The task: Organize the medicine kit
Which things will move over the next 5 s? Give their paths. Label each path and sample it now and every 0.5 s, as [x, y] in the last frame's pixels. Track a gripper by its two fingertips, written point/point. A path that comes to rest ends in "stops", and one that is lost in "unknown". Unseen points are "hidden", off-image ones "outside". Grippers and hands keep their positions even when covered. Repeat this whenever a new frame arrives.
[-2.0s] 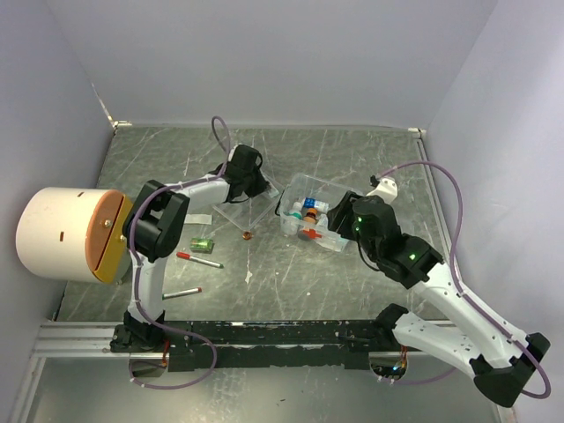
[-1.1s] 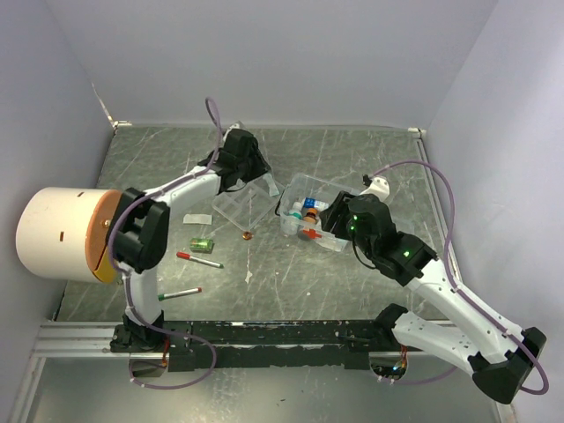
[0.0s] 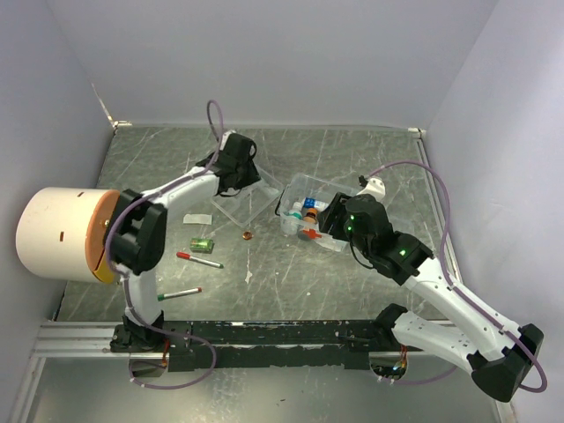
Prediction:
flat white packet: [197, 219] [197, 219] [197, 219] [197, 219] [200, 216] [200, 221] [202, 210] [226, 195] [259, 174] [265, 182] [266, 183]
robot's left gripper: [247, 182]/[258, 178] [191, 214]/[208, 200] [181, 233]/[193, 221] [186, 227]/[197, 216] [188, 216]/[194, 211] [189, 214]/[189, 214] [187, 205]/[187, 205] [218, 193]/[218, 193] [254, 167]/[254, 167] [257, 176]/[257, 176] [257, 178]/[257, 178]
robot's right gripper: [319, 215]/[334, 219] [321, 214]/[336, 217] [352, 208]/[368, 214] [354, 211]/[370, 217] [352, 211]/[368, 216] [351, 211]/[367, 217] [354, 210]/[370, 217] [357, 213]/[372, 220] stops

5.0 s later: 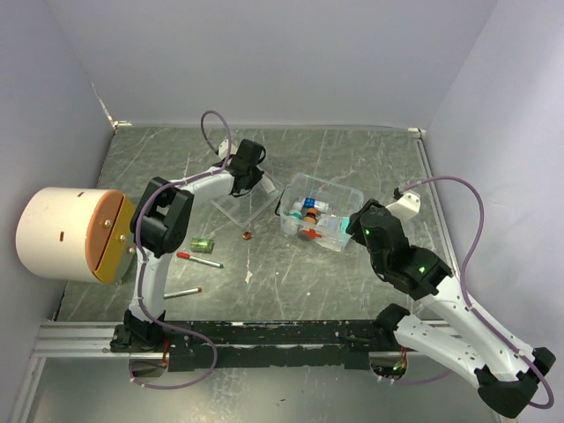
robot's left gripper: [257, 178]/[257, 178] [250, 177]/[263, 166] [240, 194]/[256, 188] [233, 237]/[249, 236] [236, 238]/[253, 237] [239, 238]/[250, 237] [239, 236]/[251, 235] [241, 233]/[248, 232] [235, 229]/[243, 228] [236, 184]/[244, 183] [233, 180]/[239, 178]

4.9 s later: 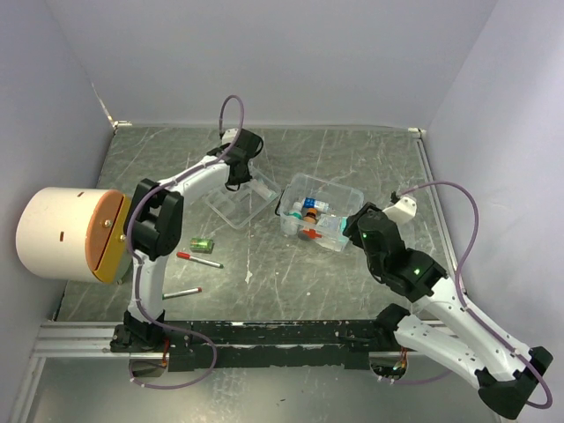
robot's left gripper: [233, 180]/[239, 179] [232, 180]/[239, 178] [233, 181]/[239, 180] [228, 180]/[244, 177] [216, 167]/[235, 161] [190, 197]/[217, 187] [190, 238]/[216, 229] [183, 245]/[210, 238] [187, 244]/[214, 239] stops
robot's right gripper: [350, 217]/[364, 224] [350, 218]/[364, 225] [350, 219]/[364, 226] [350, 219]/[364, 226] [349, 219]/[363, 226] [349, 218]/[363, 224] [348, 218]/[363, 224] [345, 219]/[359, 225] [341, 220]/[355, 225] stops

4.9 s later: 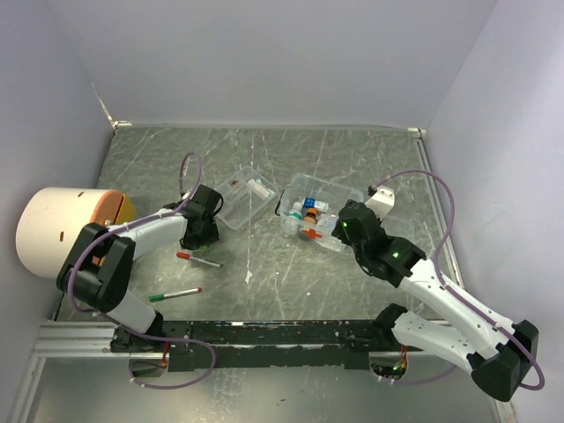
small green box: [202, 244] [216, 225] [235, 209] [244, 208] stops
robot's left gripper: [191, 245]/[210, 240] [198, 234]/[217, 228] [229, 210]/[243, 198] [238, 212]/[253, 199] [236, 215]/[254, 197] [232, 196]/[252, 184] [247, 157]/[270, 159] [230, 169]/[252, 175] [232, 192]/[244, 197] [234, 196]/[243, 200] [236, 196]/[238, 197]
robot's right gripper: [339, 220]/[354, 225] [340, 218]/[354, 224] [342, 216]/[357, 222] [342, 216]/[356, 222] [343, 217]/[356, 223] [346, 217]/[358, 223] [353, 208]/[367, 215] [350, 205]/[364, 212] [348, 212]/[363, 220] [351, 211]/[366, 220] [354, 210]/[368, 218]

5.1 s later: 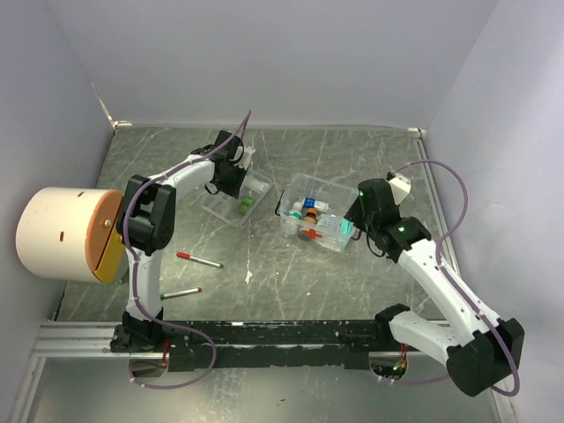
clear divided tray: [236, 197] [232, 196] [228, 193] [227, 183] [234, 178] [250, 189] [280, 193] [286, 207] stops
clear medicine box with red cross: [319, 212] [319, 212] [316, 212] [305, 214] [295, 214] [289, 216] stops
teal and white sachet: [258, 184] [254, 181] [249, 177] [250, 165] [258, 162] [276, 175] [303, 178] [312, 200] [314, 204] stops
flat white packet: [255, 186] [250, 183] [246, 179] [246, 167] [254, 163] [271, 176] [300, 181] [308, 201] [310, 205] stops
small green box: [245, 204] [243, 203] [241, 200] [240, 189] [245, 187] [257, 199] [279, 203] [283, 217] [284, 220] stops
robot's left gripper: [236, 196]/[238, 197] [232, 195]/[235, 196] [228, 193]/[231, 194] [225, 181]/[227, 181] [235, 178]/[238, 180] [247, 187]/[249, 189] [273, 185]/[275, 188] [284, 200]/[285, 202] [287, 203]/[288, 205] [287, 207]/[287, 209] [285, 204]/[290, 215]
robot's right gripper: [352, 210]/[366, 218] [352, 214]/[364, 220] [350, 216]/[355, 218] [339, 218]/[344, 220] [321, 202]/[326, 202] [323, 193]/[341, 194] [354, 194]/[373, 201] [362, 199]/[381, 208] [358, 203]/[377, 211] stops

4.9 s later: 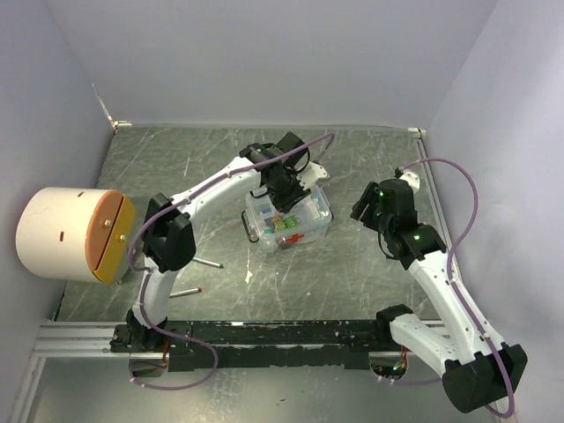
clear lid with black handle: [392, 248] [392, 248] [392, 248] [392, 248] [392, 248] [392, 248] [378, 243] [373, 242] [368, 239] [364, 235] [363, 234]
robot's left gripper: [285, 205]/[289, 213] [283, 196]/[292, 214] [252, 187]/[273, 199] [228, 208]/[248, 209] [221, 204]/[244, 203] [220, 204]/[243, 204] [223, 207]/[245, 207] [231, 209]/[252, 210] [243, 212]/[262, 215] [276, 234]/[288, 240] [284, 248]/[295, 255]
robot's right gripper: [356, 206]/[374, 214] [354, 206]/[372, 214] [336, 205]/[355, 211] [343, 196]/[361, 203] [391, 220]/[411, 237] [411, 242]/[422, 264] [390, 244]/[398, 261] [378, 243]/[395, 261] [373, 242]/[389, 255] [369, 237]/[385, 249] [368, 236]/[385, 248]

